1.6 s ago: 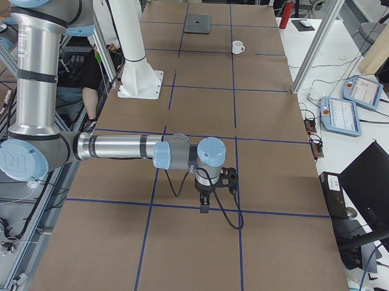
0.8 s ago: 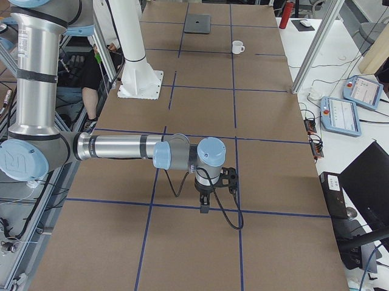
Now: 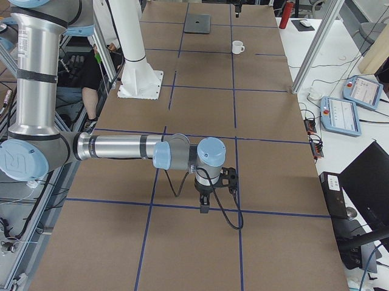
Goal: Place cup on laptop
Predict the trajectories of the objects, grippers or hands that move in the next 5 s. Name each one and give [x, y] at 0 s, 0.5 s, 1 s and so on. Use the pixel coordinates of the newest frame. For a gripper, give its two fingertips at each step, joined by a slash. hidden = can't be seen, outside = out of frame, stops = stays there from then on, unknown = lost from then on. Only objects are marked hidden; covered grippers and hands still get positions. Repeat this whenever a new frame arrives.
white cup: [238, 47] [238, 47] [238, 47] [238, 47] [236, 42] [231, 29] [227, 17] [220, 9] [208, 10] [201, 11] [200, 14]
robot's left gripper: [239, 14]/[236, 19] [247, 30]/[245, 36] [247, 42]/[245, 48] [244, 47]/[242, 53] [242, 51]/[242, 52] [245, 41]/[245, 42] [239, 22]/[239, 23] [220, 13]/[220, 14] [208, 14]/[207, 14] [206, 16]/[206, 17] [205, 20]/[205, 21]

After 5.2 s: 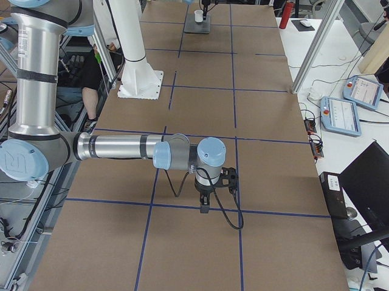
robot's left gripper: [204, 21]/[204, 22] [203, 21]/[203, 22] [205, 19]/[204, 22] [211, 9]/[210, 13] outside/[211, 1] stops

